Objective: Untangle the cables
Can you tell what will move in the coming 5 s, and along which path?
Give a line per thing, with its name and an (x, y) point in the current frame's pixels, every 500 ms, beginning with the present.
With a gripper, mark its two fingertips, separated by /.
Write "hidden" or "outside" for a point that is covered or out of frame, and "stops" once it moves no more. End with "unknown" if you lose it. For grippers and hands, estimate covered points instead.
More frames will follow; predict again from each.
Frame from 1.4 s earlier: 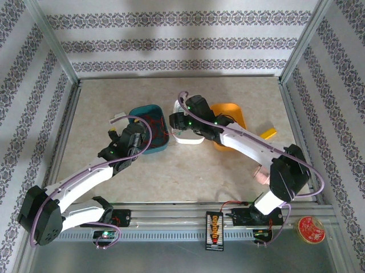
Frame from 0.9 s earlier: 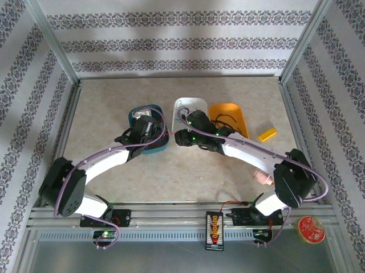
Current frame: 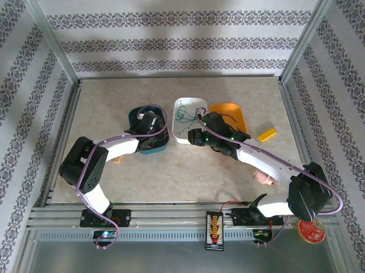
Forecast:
teal bin: (149, 129) (149, 129) (149, 129) (149, 129) (149, 129) (150, 128) (151, 127) (153, 126) (155, 124) stops
orange bin: (228, 127) (228, 127) (228, 127) (228, 127) (228, 127) (228, 126) (227, 124) (227, 121) (227, 118) stops
black cable: (228, 131) (228, 131) (228, 131) (228, 131) (228, 131) (227, 130) (226, 128) (226, 125) (225, 121) stops
robot's left gripper: (157, 132)/(162, 130) (152, 127)/(152, 127) (146, 126)/(150, 125) (136, 117)/(153, 115) (119, 136)/(136, 131) (119, 138)/(133, 131) (137, 112)/(149, 106) (138, 101)/(149, 94) (99, 115)/(119, 106) (91, 138)/(111, 132) (94, 136)/(114, 131)
robot's right gripper: (190, 135)/(199, 134) (192, 133)/(200, 133) (191, 133)/(200, 133) (204, 129)/(213, 130) (242, 145)/(250, 151) (236, 156)/(243, 163) (230, 149)/(237, 155) (225, 140)/(232, 145) (235, 127)/(253, 134) (238, 123)/(259, 126) (236, 124)/(257, 124)

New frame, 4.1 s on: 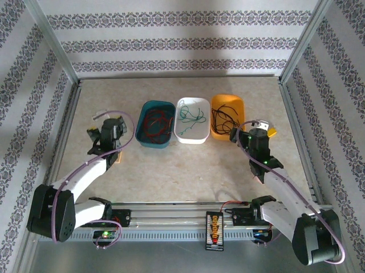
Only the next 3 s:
robot's left gripper: (95, 126)/(115, 119) (92, 140)/(112, 134) (96, 132)/(115, 128) (95, 131)/(115, 126) (105, 129)/(125, 127) stops
robot's right gripper: (236, 129)/(256, 135) (237, 126)/(258, 128) (240, 124)/(260, 125) (239, 122)/(259, 123) stops

